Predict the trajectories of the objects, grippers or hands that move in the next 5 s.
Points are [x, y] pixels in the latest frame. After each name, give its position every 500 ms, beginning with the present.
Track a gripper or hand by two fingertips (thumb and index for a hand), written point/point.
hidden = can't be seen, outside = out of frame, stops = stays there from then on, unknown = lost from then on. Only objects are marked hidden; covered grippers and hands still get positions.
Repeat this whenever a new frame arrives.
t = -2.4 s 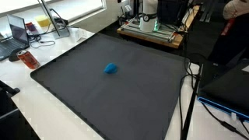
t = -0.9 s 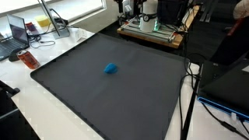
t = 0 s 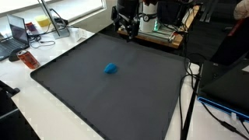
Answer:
human hand: outside outside outside outside outside outside outside outside [246, 42]/[237, 52] [236, 38]/[224, 48] [226, 32]/[214, 42]
gripper: [116, 31]/[127, 41] [122, 40]/[132, 52] [124, 48]/[132, 62] [121, 52]/[128, 68] [117, 58]/[123, 74] [115, 61]/[121, 76] [109, 63]/[117, 78] [103, 63]/[113, 76] [97, 60]/[108, 71] [94, 59]/[105, 67] [90, 58]/[100, 64]

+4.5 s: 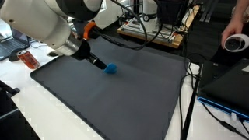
human hand: [236, 37]/[223, 48] [225, 32]/[214, 42] [216, 22]/[207, 33] [215, 10]/[205, 19] [216, 2]/[206, 8] outside outside outside outside outside outside
gripper: [94, 59]/[104, 67] [90, 58]/[99, 64] [86, 59]/[95, 63] [83, 61]/[92, 64] [85, 54]/[93, 54] [89, 50]/[97, 50] [94, 50]/[102, 49] [96, 49]/[104, 49] [100, 49]/[107, 48] [105, 47]/[113, 47] [106, 45]/[110, 47]

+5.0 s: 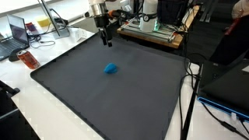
gripper: [106, 45]/[110, 47] [107, 45]/[109, 47] [113, 46]/[114, 49] [116, 47]/[115, 50] [122, 47]/[120, 51] [120, 48]/[121, 53] [118, 49]/[123, 55] [115, 47]/[124, 54] [116, 37]/[128, 47] [119, 21]/[132, 36] [116, 28]/[133, 40]

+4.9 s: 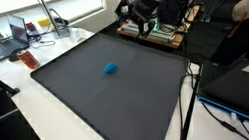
gripper: [118, 25]/[134, 38] [110, 38]/[128, 46] [106, 48]/[123, 53] [104, 52]/[120, 56] [107, 48]/[123, 51] [108, 48]/[123, 48] [107, 52]/[121, 53] [108, 53]/[122, 53] [105, 57]/[119, 55] [105, 62]/[119, 59] [105, 65]/[118, 62]

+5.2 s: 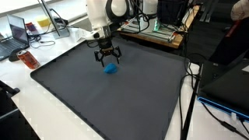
blue cloth: [110, 68] [110, 69] [110, 69] [109, 65] [109, 60] [108, 53] [106, 41] [101, 29] [95, 19] [89, 9] [87, 6]
gripper: [104, 66]/[118, 64] [107, 68]/[116, 66] [109, 68]/[112, 68] [112, 67]/[113, 67] [111, 61]/[112, 61] [109, 51]/[109, 50] [107, 40]/[108, 40] [101, 24]/[102, 24] [94, 8]/[95, 8] outside [85, 1]/outside

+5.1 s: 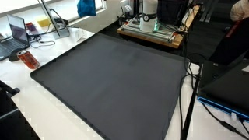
blue cloth: [86, 7] [87, 7] [99, 24] [111, 42] [122, 58] stops
gripper: [85, 0]/outside outside/[105, 4] outside/[104, 7] outside/[104, 7] [90, 7]/[110, 15] [102, 15]/[119, 21] [107, 22]/[124, 27] [112, 31]/[128, 36] [116, 38]/[131, 44] [120, 46]/[134, 52] [121, 52]/[134, 59]

